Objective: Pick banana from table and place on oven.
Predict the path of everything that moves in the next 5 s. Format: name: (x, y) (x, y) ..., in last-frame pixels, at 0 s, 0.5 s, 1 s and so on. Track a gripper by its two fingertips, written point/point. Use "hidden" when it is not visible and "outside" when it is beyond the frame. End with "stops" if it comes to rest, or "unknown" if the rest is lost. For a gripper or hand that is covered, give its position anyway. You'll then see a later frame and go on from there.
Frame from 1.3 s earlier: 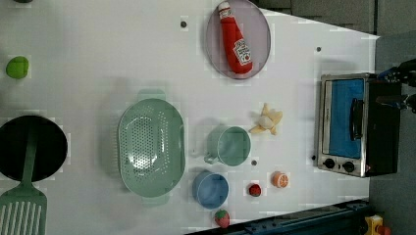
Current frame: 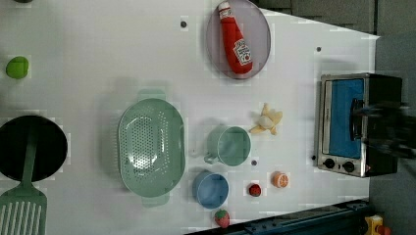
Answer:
peeled toy banana: (266, 121) (266, 121) (266, 121) (266, 122) (267, 124) (314, 123) (369, 117) (408, 115) (407, 125) (400, 130) (388, 125)
black robot gripper: (354, 112)/(364, 141) (305, 114)/(318, 138) (279, 108)/(291, 130) (271, 114)/(280, 129) (270, 118)/(277, 128) (318, 115)/(326, 126) outside outside outside outside (397, 115)/(403, 133)

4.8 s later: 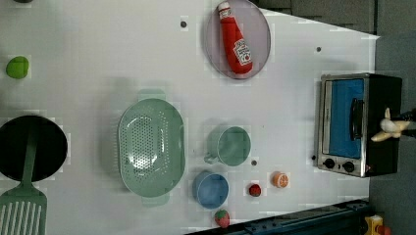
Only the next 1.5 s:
black robot gripper: (397, 117)/(401, 132) (397, 113)/(405, 133) (406, 104)/(411, 126) (412, 98)/(414, 121)

